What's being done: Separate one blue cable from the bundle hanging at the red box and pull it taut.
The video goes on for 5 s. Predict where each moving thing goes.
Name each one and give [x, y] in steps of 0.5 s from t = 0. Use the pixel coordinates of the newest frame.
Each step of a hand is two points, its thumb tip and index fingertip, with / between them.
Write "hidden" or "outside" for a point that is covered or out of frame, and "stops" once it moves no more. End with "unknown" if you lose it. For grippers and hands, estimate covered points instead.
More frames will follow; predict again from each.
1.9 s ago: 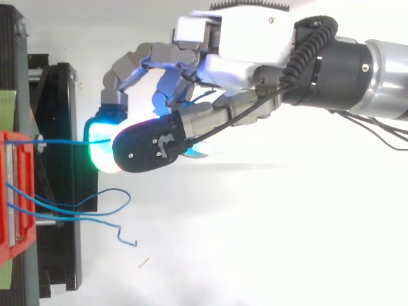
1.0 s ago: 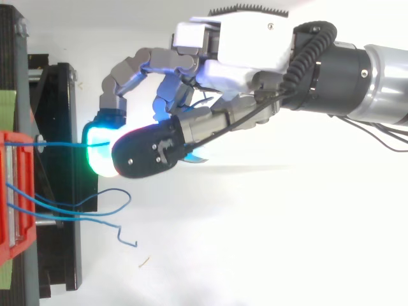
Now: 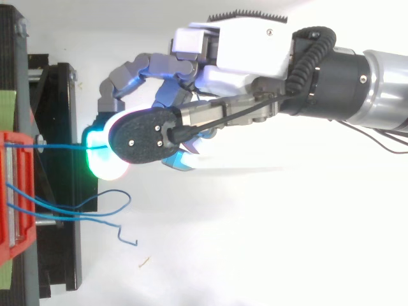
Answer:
blue cable: [111, 146] [109, 127] [110, 124] [112, 130] [114, 137] [121, 162] [122, 154] [122, 147] [121, 127] [120, 109] [120, 112]
five-fingered robot hand: [110, 138]/[108, 178] [108, 129]/[102, 158] [109, 131]/[99, 153] [113, 142]/[100, 158] [117, 154]/[105, 166] [136, 184]/[126, 184] [152, 198]/[136, 187] [146, 165]/[134, 182] [137, 126]/[124, 162] [135, 110]/[119, 142] [136, 102]/[121, 131]

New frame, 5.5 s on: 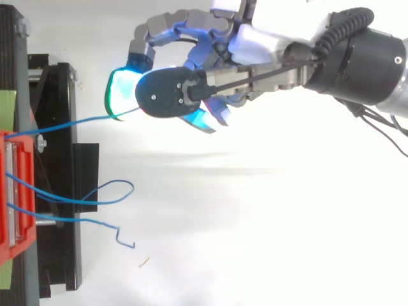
blue cable: [120, 115] [121, 120] [121, 122] [124, 138] [126, 149] [126, 150] [126, 152] [125, 154] stops
five-fingered robot hand: [136, 94]/[122, 121] [136, 116]/[121, 135] [138, 122]/[120, 136] [142, 139]/[127, 154] [145, 150]/[132, 165] [146, 152]/[133, 166] [146, 155]/[135, 167] [148, 160]/[138, 167] [150, 161]/[142, 167] [152, 162]/[146, 167] [154, 163]/[149, 167]

